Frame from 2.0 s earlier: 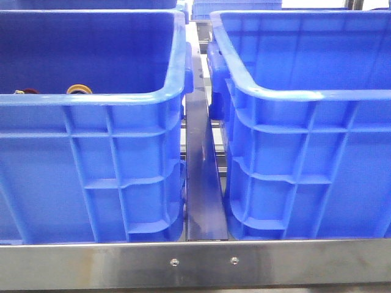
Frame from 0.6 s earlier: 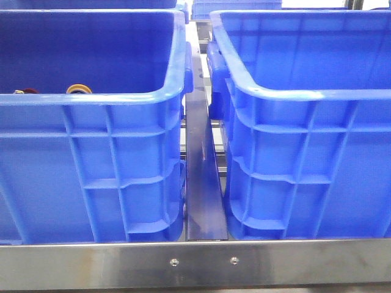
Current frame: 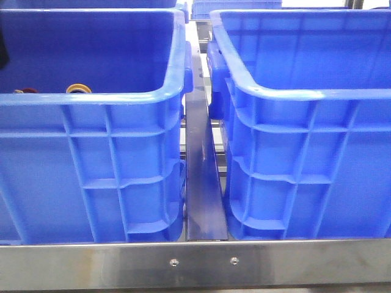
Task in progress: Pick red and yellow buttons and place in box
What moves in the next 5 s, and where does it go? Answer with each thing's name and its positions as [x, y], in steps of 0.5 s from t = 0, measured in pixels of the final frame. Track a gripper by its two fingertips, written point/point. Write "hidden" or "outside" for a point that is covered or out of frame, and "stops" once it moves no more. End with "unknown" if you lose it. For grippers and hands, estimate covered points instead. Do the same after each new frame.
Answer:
red push button: [24, 98] [24, 98] [22, 98] [41, 59] [64, 11] [156, 3] [184, 2] stops
left gripper: [0, 68]/[4, 65] [0, 107]/[35, 103] [3, 108]/[22, 106] [23, 73]/[38, 68] [49, 28]/[61, 19] [136, 24]/[149, 12] [163, 24]/[175, 11] stops

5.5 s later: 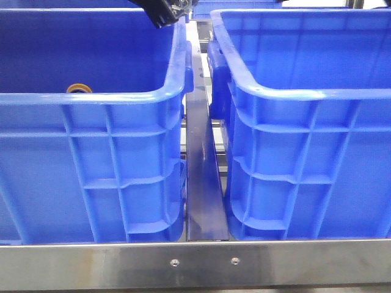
red push button: [186, 2] [186, 2] [186, 2] [186, 0] [288, 6] [317, 35] [320, 67] [318, 89] [321, 92] hidden hidden
left gripper: [164, 24]/[177, 11] [164, 24]/[176, 11] [164, 24]/[176, 11] [153, 15]/[184, 2] [151, 12]/[186, 0] stops
right gripper: outside outside [222, 0]/[222, 0] [223, 0]/[223, 0] [299, 0]/[310, 0] [316, 21]/[334, 23] [314, 48]/[335, 51] [309, 74]/[329, 77] [300, 74]/[333, 76] [314, 40]/[352, 44] outside

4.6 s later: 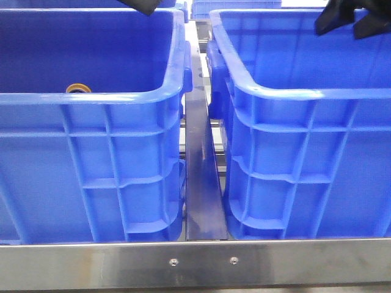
yellow push button: [76, 96] [76, 96] [76, 96] [76, 96] [76, 96] [79, 96] [86, 95] [84, 31] [147, 2] [171, 6] [174, 11]
left gripper: [151, 11]/[186, 0] [150, 11]/[186, 0] outside [12, 42]/[64, 31] [23, 87]/[74, 84] [47, 108]/[86, 106] [65, 107]/[82, 105] [70, 62]/[84, 52] [132, 23]/[146, 12] [155, 32]/[168, 19] [154, 42]/[170, 26]

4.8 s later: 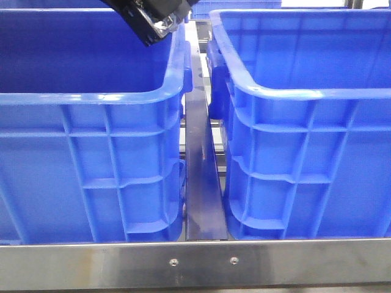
yellow push button: [174, 11] [174, 11] [174, 11] [197, 9] [254, 3] [312, 23] [371, 60] [385, 84] [385, 88] stops
left gripper: [154, 42]/[170, 26] [154, 42]/[170, 26] [154, 42]/[170, 26] [151, 39]/[172, 21] [144, 34]/[176, 9] [142, 32]/[178, 4] [142, 32]/[178, 4] [142, 32]/[178, 4] [142, 31]/[179, 3] [143, 29]/[180, 2] [130, 27]/[151, 16]
right gripper: outside outside [216, 4]/[216, 0] [205, 4]/[205, 0] outside outside [379, 44]/[390, 49] [375, 68]/[390, 71] [374, 71]/[390, 74] [370, 58]/[390, 62] outside

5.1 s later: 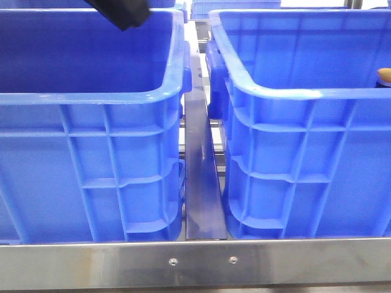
left gripper: [126, 27]/[144, 20] [51, 10]/[61, 0] outside outside outside outside outside outside outside outside outside

